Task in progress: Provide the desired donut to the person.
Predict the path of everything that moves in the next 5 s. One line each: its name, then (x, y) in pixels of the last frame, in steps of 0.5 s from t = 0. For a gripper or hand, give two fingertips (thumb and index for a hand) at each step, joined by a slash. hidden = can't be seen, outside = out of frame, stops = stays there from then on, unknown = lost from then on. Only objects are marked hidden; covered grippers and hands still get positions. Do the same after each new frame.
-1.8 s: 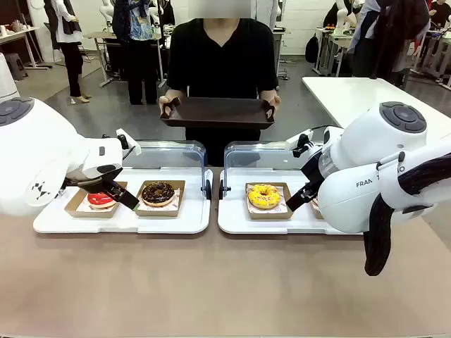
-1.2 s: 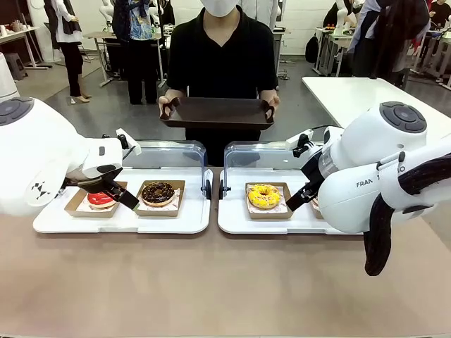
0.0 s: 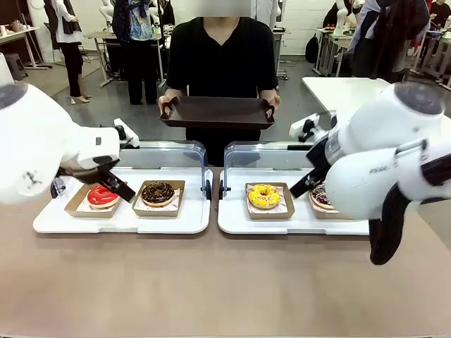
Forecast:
hand on the right: (271, 104)/(268, 116) (271, 104)/(268, 116) (270, 103)/(268, 116) (270, 103)/(268, 115) (270, 103)/(268, 115) (269, 103)/(267, 115) (269, 103)/(267, 115) (268, 102)/(266, 115) (268, 103)/(266, 115) (270, 102)/(269, 115) (317, 84)/(319, 96)
robot's left gripper: (133, 202)/(111, 185) (104, 155)/(78, 136) (89, 132)/(61, 111) (91, 136)/(63, 116) (89, 119)/(73, 105) (24, 96)/(29, 95) outside outside outside outside outside
robot's right gripper: (317, 181)/(292, 196) (340, 133)/(313, 150) (351, 117)/(324, 139) (350, 118)/(323, 139) (347, 101)/(330, 116) (384, 96)/(384, 105) (422, 103)/(432, 112) (435, 102)/(448, 112) (436, 98)/(449, 109) (433, 94)/(447, 105) (432, 95)/(445, 106)

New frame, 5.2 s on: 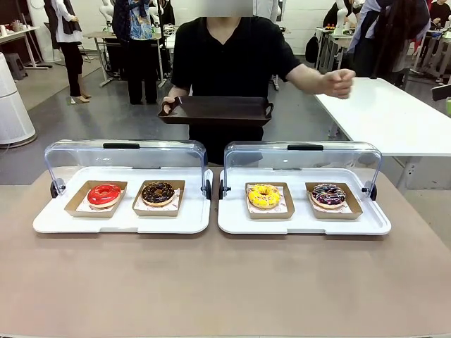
hand on the left: (173, 101)/(168, 112) (183, 100)/(176, 112) (178, 100)/(171, 112) (173, 101)/(167, 113) (168, 101)/(162, 113) (166, 102)/(160, 115) (167, 102)/(161, 114) (171, 103)/(165, 115) (173, 101)/(167, 113) stops
hand on the right: (347, 73)/(350, 83) (352, 118)/(359, 130) (345, 114)/(353, 129) (338, 110)/(347, 128) (331, 106)/(341, 127) (331, 104)/(342, 126) (329, 103)/(340, 125) (333, 104)/(343, 127) stops
robot's right gripper: (433, 96)/(446, 106) (433, 96)/(447, 106) (432, 96)/(446, 106) (432, 96)/(446, 106) (432, 96)/(446, 106) (426, 131)/(441, 154) (401, 173)/(420, 204) (362, 196)/(374, 221) (361, 196)/(372, 221) (361, 196)/(372, 221) (355, 205)/(367, 230)

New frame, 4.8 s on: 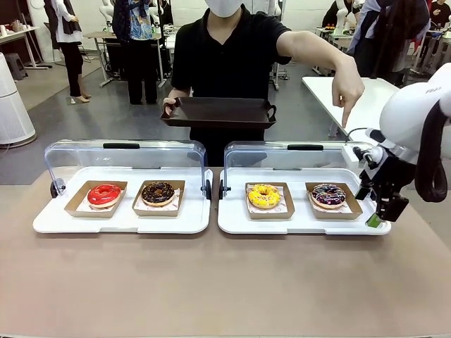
purple drizzled donut in cardboard box: (333, 200) (333, 200) (333, 200) (333, 200) (333, 200) (333, 200) (333, 200) (332, 202) (334, 196) (335, 160) (328, 127)
hand on the right: (335, 106)/(344, 128) (334, 106)/(342, 129) (333, 106)/(340, 130) (331, 106)/(339, 130) (331, 106)/(339, 129) (332, 105)/(339, 128) (332, 105)/(339, 128) (331, 104)/(339, 126) (326, 92)/(335, 109) (299, 90)/(303, 107) (278, 101)/(277, 121)
robot's right gripper: (358, 202)/(370, 227) (352, 206)/(363, 230) (348, 206)/(357, 229) (350, 206)/(360, 229) (351, 209)/(359, 228) (352, 215)/(355, 224) (352, 217)/(353, 219) (352, 217)/(352, 218) (360, 210)/(360, 210) (369, 168)/(369, 169) (356, 119)/(356, 119)

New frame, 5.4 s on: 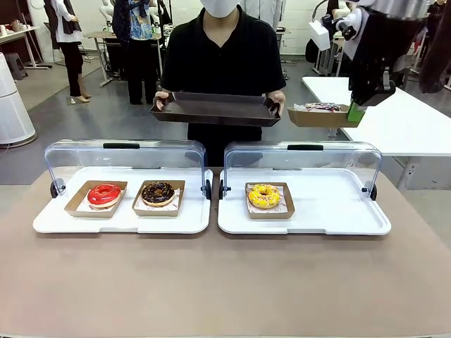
purple drizzled donut in cardboard box: (324, 115) (326, 112) (326, 113) (313, 105) (228, 70) (233, 87) (238, 100) (236, 100) (241, 107) (248, 115) (249, 119)
dark brown serving tray with handles: (216, 109) (213, 119) (212, 123) (214, 122) (211, 123) stops
hand on the left: (167, 96)/(161, 108) (156, 104)/(150, 120) (155, 106)/(147, 125) (156, 106)/(148, 124) (152, 107)/(146, 125) (151, 107)/(145, 124) stops
hand on the right: (273, 98)/(277, 111) (280, 104)/(280, 123) (280, 107)/(279, 128) (280, 106)/(280, 127) (280, 108)/(279, 127) (280, 107)/(278, 127) (279, 106)/(278, 126) stops
robot's right gripper: (352, 119)/(352, 120) (354, 116)/(354, 117) (354, 117)/(354, 117) (341, 108)/(341, 109) (252, 78)/(252, 78) (250, 100)/(250, 100) (255, 107)/(255, 107) (254, 107)/(254, 108) (259, 114)/(259, 114) (266, 116)/(268, 124) (268, 113)/(271, 126)

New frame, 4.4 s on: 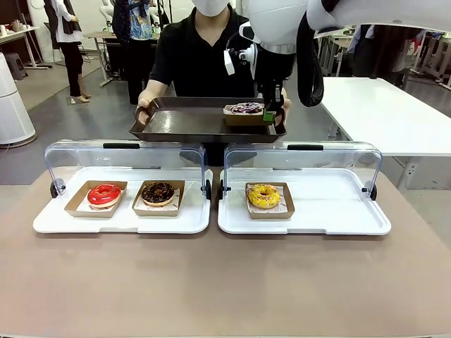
purple drizzled donut in cardboard box: (248, 114) (249, 118) (248, 121) (248, 120) (252, 115) (255, 107) (256, 102) (255, 108) stops
dark brown serving tray with handles: (209, 120) (209, 121) (208, 122) (207, 122) (211, 117) (217, 109) (223, 105) (223, 109) (223, 108) stops
hand on the left: (148, 106)/(144, 123) (148, 107)/(144, 125) (146, 109)/(143, 127) (146, 109)/(142, 126) (151, 104)/(148, 120) (160, 97)/(158, 111) (171, 94)/(169, 106) (174, 97)/(172, 110) (174, 96)/(172, 109) stops
hand on the right: (279, 105)/(277, 124) (276, 106)/(276, 124) (274, 107)/(274, 125) (273, 107)/(274, 124) (277, 103)/(279, 117) (279, 98)/(282, 109) (277, 94)/(280, 105) (273, 97)/(276, 109) (272, 95)/(276, 108) (273, 96)/(278, 109) (274, 97)/(280, 110)
robot's right gripper: (266, 119)/(266, 121) (268, 116)/(269, 125) (268, 109)/(272, 127) (267, 106)/(273, 126) (314, 84)/(327, 107) (379, 127)/(397, 154) (380, 130)/(398, 157) (377, 133)/(393, 158) (386, 114)/(404, 131) (418, 107)/(439, 124) (425, 110)/(442, 125)

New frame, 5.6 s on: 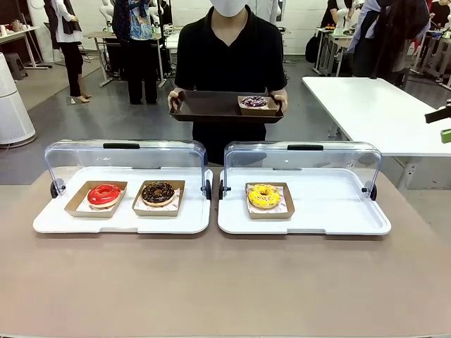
purple drizzled donut in cardboard box: (257, 106) (257, 106) (257, 107) (258, 108) (255, 107) (252, 107) (248, 106) (247, 106) (249, 107) (254, 108) (256, 108)
dark brown serving tray with handles: (226, 107) (226, 107) (227, 107) (227, 108) (224, 108) (221, 107) (217, 108) (216, 108) (217, 108) (222, 109) (224, 109)
hand on the left: (177, 96)/(175, 108) (176, 95)/(171, 109) (172, 91)/(164, 108) (156, 78)/(152, 102) (157, 94)/(153, 118) (158, 110)/(155, 135) (155, 113)/(153, 138) (154, 113)/(151, 138) (154, 113)/(152, 138) (156, 114)/(154, 137) (158, 114)/(156, 137)
hand on the right: (275, 97)/(280, 110) (274, 98)/(280, 110) (274, 98)/(281, 111) (275, 99)/(280, 112) (272, 98)/(277, 110) (268, 97)/(273, 108) (264, 96)/(269, 108) (263, 96)/(269, 108) (266, 97)/(271, 108) (271, 97)/(277, 109) (274, 99)/(279, 111)
robot's left gripper: outside outside outside outside outside outside outside (3, 144)/(37, 114) (88, 194)/(109, 170) (116, 200)/(132, 177) (116, 201)/(132, 178)

